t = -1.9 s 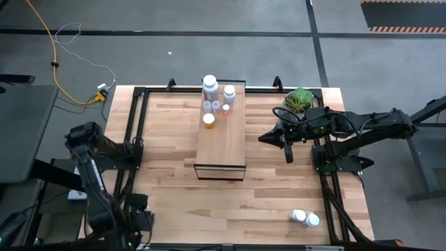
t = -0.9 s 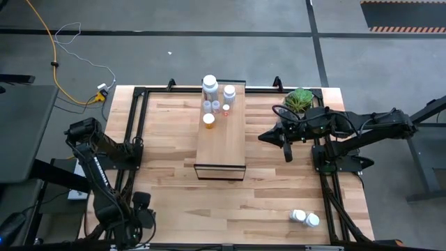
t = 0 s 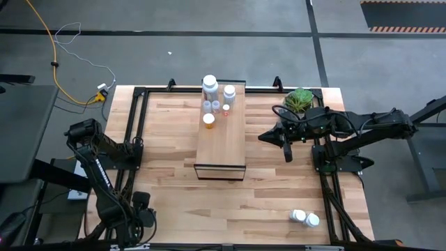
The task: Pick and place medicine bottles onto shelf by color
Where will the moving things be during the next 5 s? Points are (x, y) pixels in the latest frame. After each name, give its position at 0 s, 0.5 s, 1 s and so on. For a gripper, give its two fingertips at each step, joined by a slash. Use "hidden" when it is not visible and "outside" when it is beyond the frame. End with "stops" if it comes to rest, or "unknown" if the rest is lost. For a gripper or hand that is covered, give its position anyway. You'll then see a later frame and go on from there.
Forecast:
green-capped bottle: hidden hidden (164, 205) (181, 179) (198, 153) (212, 139) (217, 134) (219, 130) stops
robot's left gripper: (145, 214)/(140, 231) (149, 215)/(145, 226) (162, 198)/(160, 210) (173, 156)/(174, 167) (195, 133)/(197, 143) (207, 135)/(208, 144) (214, 127)/(215, 139) (218, 120)/(220, 134) (223, 108)/(224, 124) (188, 119)/(188, 120) (167, 117)/(167, 118)
robot's right gripper: (258, 138)/(258, 138) (258, 138)/(258, 138) (258, 138)/(258, 138) (258, 138)/(258, 138) (258, 138)/(258, 138) (258, 136)/(258, 136) (258, 133)/(258, 133) (258, 133)/(258, 133) (258, 133)/(258, 133) (255, 135)/(255, 135) (233, 154)/(233, 154)

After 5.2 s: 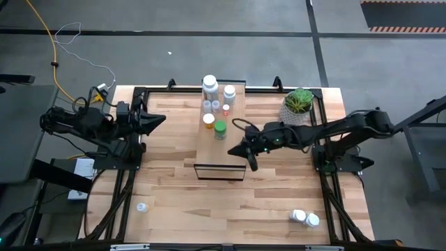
robot's left gripper: (167, 117)/(167, 118) (167, 118)/(167, 118) (167, 117)/(167, 117) (167, 117)/(167, 117) (167, 117)/(167, 118) (170, 116)/(170, 119) (172, 111)/(174, 128) (174, 133)/(172, 153) (141, 179)/(148, 193) (135, 199)/(142, 214) (139, 197)/(142, 213)
robot's right gripper: (228, 153)/(228, 153) (223, 141)/(223, 141) (222, 134)/(222, 134) (227, 126)/(227, 126) (252, 138)/(252, 138) (257, 144)/(257, 144) stops

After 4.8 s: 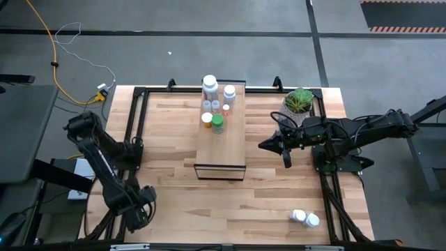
robot's left gripper: (138, 198)/(142, 214) (141, 196)/(143, 213) (144, 199)/(146, 213) (142, 204)/(143, 211) (149, 195)/(151, 201) (165, 168)/(167, 173) (189, 145)/(191, 151) (203, 139)/(204, 145) (207, 136)/(206, 143) (207, 134)/(206, 142) (208, 131)/(207, 145)

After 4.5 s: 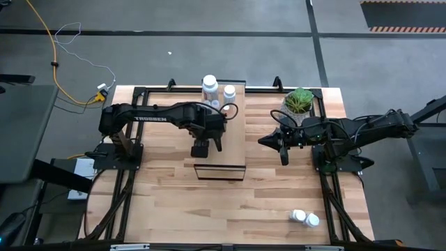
robot's left gripper: (207, 134)/(206, 142) (208, 131)/(207, 145) (206, 120)/(208, 135) (192, 118)/(193, 131) (186, 126)/(185, 140) (186, 126)/(185, 141) (185, 131)/(185, 131) (179, 130)/(179, 130) stops
robot's right gripper: (258, 142)/(258, 141) (258, 142)/(258, 141) (258, 142)/(258, 142) (258, 141)/(258, 141) (257, 140)/(257, 140) (257, 139)/(257, 136) (257, 143)/(256, 134) (258, 147)/(257, 138) (266, 168)/(265, 159) (274, 199)/(277, 190) (292, 221)/(299, 213)

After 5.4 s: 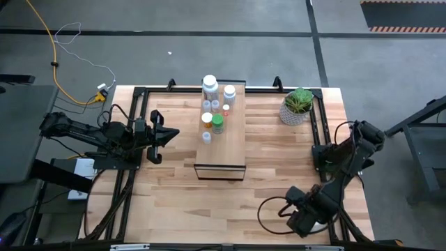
white bottle with blue label: hidden hidden (298, 215) (298, 215) (297, 215) (296, 215) (295, 214) (281, 203) (265, 188) (248, 158) (238, 132)
robot's right gripper: (300, 217)/(306, 208) (303, 221)/(309, 211) (303, 222)/(309, 210) (304, 225)/(313, 207) (298, 226)/(305, 208) (297, 221)/(303, 207) (297, 219)/(300, 212) (291, 216)/(294, 209) (267, 196)/(270, 188) (245, 154)/(249, 147) (237, 138)/(242, 134)

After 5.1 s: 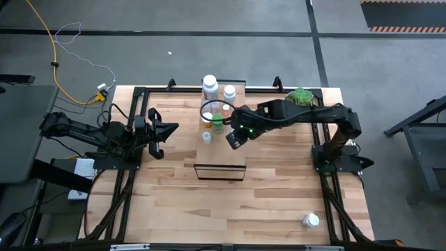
white bottle with blue label: hidden hidden (238, 131) (238, 133) (238, 133) (238, 133) (238, 133) (238, 133) (239, 130) (242, 125) (244, 119)
robot's right gripper: (236, 137)/(242, 134) (234, 128)/(243, 125) (234, 121)/(242, 119) (240, 123)/(247, 118) (250, 132)/(251, 122) (249, 129)/(247, 119) (252, 133)/(247, 119) (252, 133)/(244, 120) (246, 136)/(237, 125) (244, 135)/(238, 126) (252, 132)/(250, 127)

